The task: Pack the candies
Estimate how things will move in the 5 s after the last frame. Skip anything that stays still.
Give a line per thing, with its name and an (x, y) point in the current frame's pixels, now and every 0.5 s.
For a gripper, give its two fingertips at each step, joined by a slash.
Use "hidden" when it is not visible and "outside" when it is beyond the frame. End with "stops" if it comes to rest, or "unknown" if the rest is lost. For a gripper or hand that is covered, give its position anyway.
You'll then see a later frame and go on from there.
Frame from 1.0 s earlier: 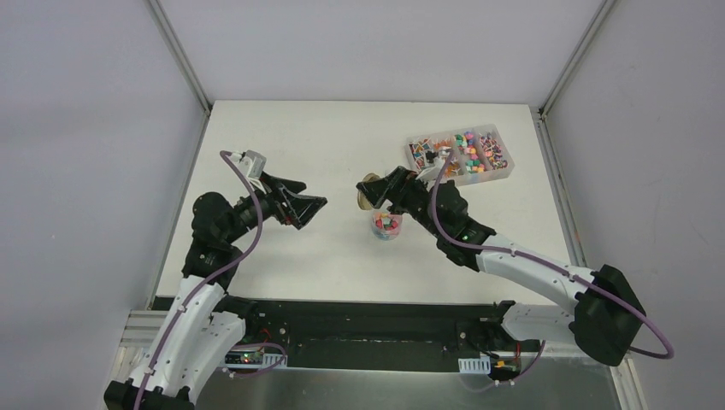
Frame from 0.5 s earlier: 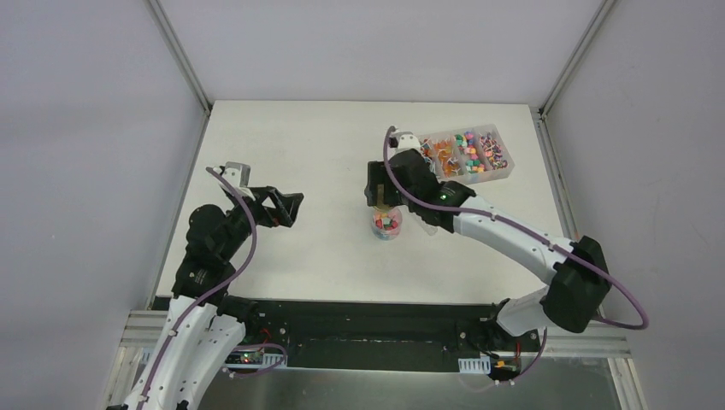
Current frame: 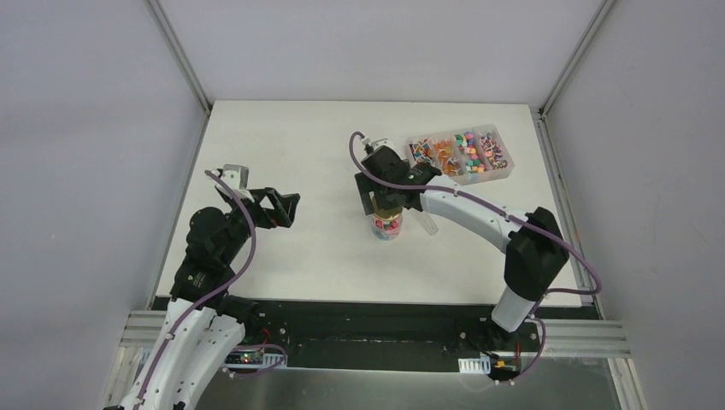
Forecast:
robot's left gripper: (266, 188)/(298, 193) (266, 188)/(298, 193) (266, 188)/(298, 193) (276, 191)/(305, 196) (326, 201)/(344, 201) (356, 210)/(368, 209) (366, 213)/(374, 212) (367, 217)/(374, 216) (369, 214)/(376, 213) stops
robot's right gripper: (371, 205)/(399, 196) (373, 218)/(401, 206) (371, 219)/(400, 206) (376, 198)/(408, 189) (395, 212)/(399, 211) (393, 205)/(395, 205) (390, 218)/(391, 218) (390, 217)/(391, 217) (393, 214)/(394, 214) (400, 198)/(407, 199) (400, 214)/(403, 214)

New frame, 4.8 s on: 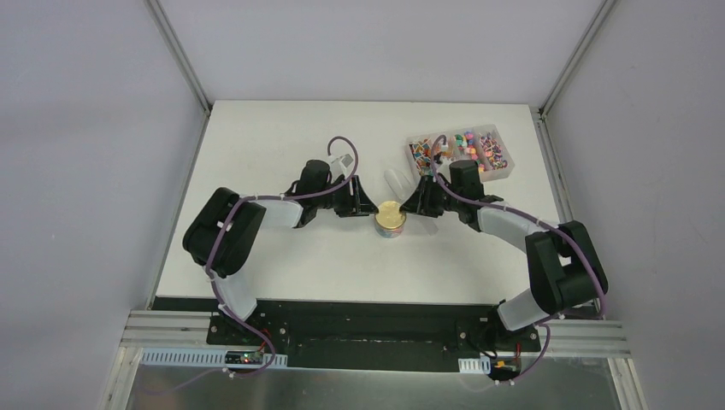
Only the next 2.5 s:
robot's left gripper: (371, 211)/(379, 209) (371, 216)/(376, 214) (368, 223)/(376, 220) (353, 174)/(376, 175) (310, 157)/(340, 166) (300, 172)/(330, 181)
robot's right gripper: (400, 208)/(405, 209) (397, 214)/(400, 214) (394, 220)/(402, 221) (405, 182)/(431, 178) (445, 184)/(476, 180) (452, 189)/(484, 189)

